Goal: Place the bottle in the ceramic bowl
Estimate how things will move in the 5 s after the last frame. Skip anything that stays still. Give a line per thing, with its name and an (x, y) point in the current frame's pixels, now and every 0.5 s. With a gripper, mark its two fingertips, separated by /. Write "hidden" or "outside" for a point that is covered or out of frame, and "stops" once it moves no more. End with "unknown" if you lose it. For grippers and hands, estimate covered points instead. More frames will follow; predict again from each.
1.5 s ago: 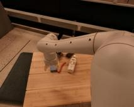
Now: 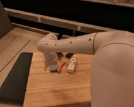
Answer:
white bottle: (72, 65) (72, 65) (72, 65) (72, 65) (72, 65) (72, 65) (72, 65) (72, 65) (72, 65) (72, 64) (73, 61)
robot's right gripper: (46, 71)/(59, 69) (46, 71)/(59, 69) (51, 57)/(63, 54) (53, 52)/(65, 49) (67, 51)/(79, 51) (68, 51)/(79, 53) (69, 53)/(80, 54) (68, 57)/(78, 57) (67, 62)/(78, 62) (68, 65)/(76, 65) (73, 63)/(75, 63)

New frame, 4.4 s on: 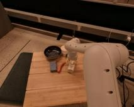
white bottle: (72, 65) (73, 62) (76, 54) (66, 48) (59, 46) (57, 45) (52, 41) (50, 40) (50, 41) (50, 44) (51, 48)
robot's right gripper: (67, 65)/(76, 64) (72, 64)/(74, 64) (76, 54)/(77, 54) (66, 47)/(67, 47) (56, 46)/(57, 46) (56, 46)/(57, 45) (51, 40)/(52, 40) (50, 39)/(51, 39) (49, 41)/(50, 41) (50, 45)/(51, 45) (51, 49)/(52, 49)

